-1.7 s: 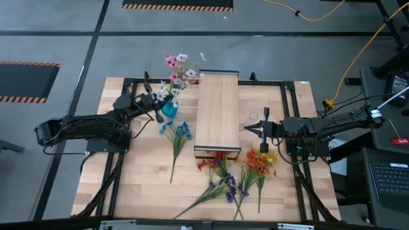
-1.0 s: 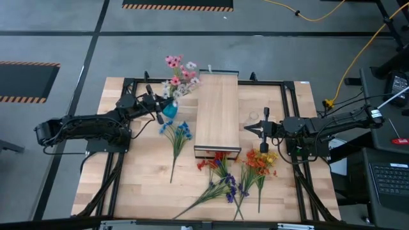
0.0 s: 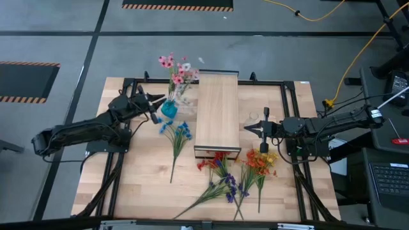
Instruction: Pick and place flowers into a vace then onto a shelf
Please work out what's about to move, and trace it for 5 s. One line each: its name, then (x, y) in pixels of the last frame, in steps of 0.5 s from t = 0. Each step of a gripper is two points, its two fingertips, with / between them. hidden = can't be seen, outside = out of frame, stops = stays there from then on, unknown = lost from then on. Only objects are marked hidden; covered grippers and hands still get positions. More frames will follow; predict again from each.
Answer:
robot's left gripper: (165, 96)/(167, 98) (165, 100)/(166, 103) (168, 110)/(168, 111) (173, 127)/(173, 127) (178, 145)/(178, 145) (186, 169)/(186, 169) (199, 185)/(199, 185) (201, 184)/(203, 191) (203, 190)/(204, 199) (204, 192)/(206, 201) (204, 194)/(206, 202)
robot's right gripper: (244, 128)/(244, 128) (244, 128)/(244, 128) (244, 128)/(244, 128) (244, 131)/(244, 131) (242, 144)/(242, 144) stops

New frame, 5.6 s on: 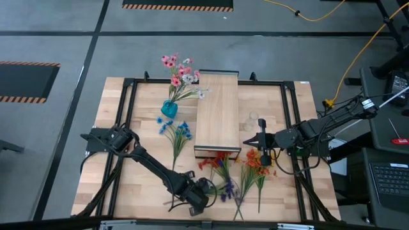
purple flower bunch: (210, 192) (205, 182) (203, 181) (197, 177) (183, 157) (170, 130) (168, 108) (167, 96) stops
robot's left gripper: (199, 194)/(199, 194) (188, 184)/(188, 184) (186, 176)/(186, 176) (187, 178)/(187, 178) (175, 156)/(175, 156) (171, 128)/(171, 128) (171, 106)/(171, 106) (164, 95)/(164, 95) (164, 92)/(165, 93) (169, 95)/(169, 96) (168, 96)/(170, 99)
robot's right gripper: (243, 144)/(243, 143) (244, 144)/(244, 143) (244, 144)/(244, 143) (244, 145)/(244, 145) (243, 145)/(243, 145) (242, 143)/(242, 143) (240, 138)/(240, 137) stops

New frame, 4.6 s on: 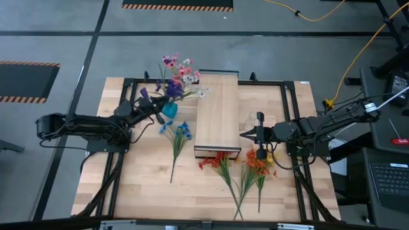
purple flower bunch: (167, 93) (168, 95) (165, 98) (161, 100) stops
robot's left gripper: (169, 96)/(170, 97) (168, 96)/(171, 100) (165, 95)/(169, 102) (163, 100)/(168, 106) (161, 104)/(166, 111) (165, 111)/(168, 116) (166, 112)/(169, 118) (162, 106)/(168, 115) (162, 105)/(168, 114) (164, 103)/(170, 112) (165, 101)/(172, 109)

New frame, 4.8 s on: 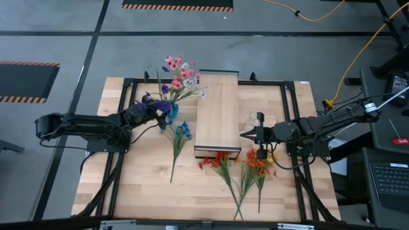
white flower bunch: (185, 89) (185, 89) (186, 87) (189, 91) (187, 83) (191, 75) (197, 65) (213, 58) (219, 56) stops
pink flower bunch: (178, 79) (178, 78) (178, 77) (185, 79) (189, 70) (202, 65) (217, 60) (235, 50) (237, 48) stops
purple flower bunch: (160, 99) (160, 99) (163, 98) (168, 100) (167, 91) (170, 84) (184, 70) (206, 57) (209, 56) stops
teal glass vase: (171, 110) (171, 110) (171, 109) (170, 107) (172, 101) (181, 96) (197, 86) (212, 80) (214, 79) stops
robot's left gripper: (166, 102)/(172, 110) (167, 100)/(173, 108) (169, 99)/(175, 108) (171, 100)/(174, 105) (170, 91)/(174, 96) (180, 88)/(182, 94) (198, 75)/(200, 81) (215, 69)/(216, 75) stops
robot's right gripper: (240, 136)/(240, 135) (240, 136)/(240, 135) (240, 136)/(240, 135) (240, 136)/(240, 135) (240, 136)/(240, 135) (240, 135)/(240, 135) (240, 133)/(240, 133) (240, 125)/(240, 125) (240, 122)/(240, 122) (240, 119)/(240, 119) (240, 118)/(240, 118)

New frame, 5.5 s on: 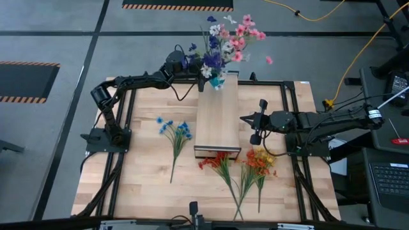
robot's left gripper: (218, 68)/(219, 74) (218, 70)/(219, 75) (218, 70)/(219, 76) (217, 71)/(219, 77) (217, 71)/(219, 78) (217, 71)/(218, 79) (216, 71)/(218, 79) (216, 71)/(217, 79) (215, 70)/(216, 79) (211, 71)/(212, 80) (199, 77)/(200, 87)

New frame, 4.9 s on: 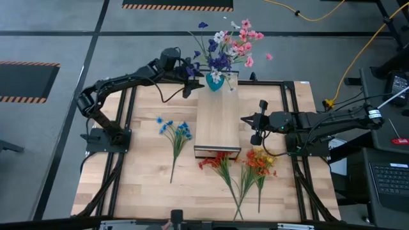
blue flower bunch: (176, 142) (176, 142) (176, 142) (176, 142) (176, 142) (176, 142) (176, 142) (175, 138) (175, 133) (170, 117) (183, 123)
robot's left gripper: (204, 77)/(204, 86) (187, 91)/(188, 97) (175, 114)/(176, 117) (167, 134)/(167, 135) (171, 142)/(172, 143) (169, 146)/(175, 150) (170, 151)/(176, 155) (173, 154)/(177, 157) (169, 152)/(169, 152) (160, 130)/(160, 130) (173, 134)/(173, 134)
robot's right gripper: (241, 119)/(241, 119) (241, 119)/(241, 119) (243, 122)/(243, 122) (247, 127)/(247, 126) (246, 133)/(246, 133) (246, 134)/(246, 134) stops

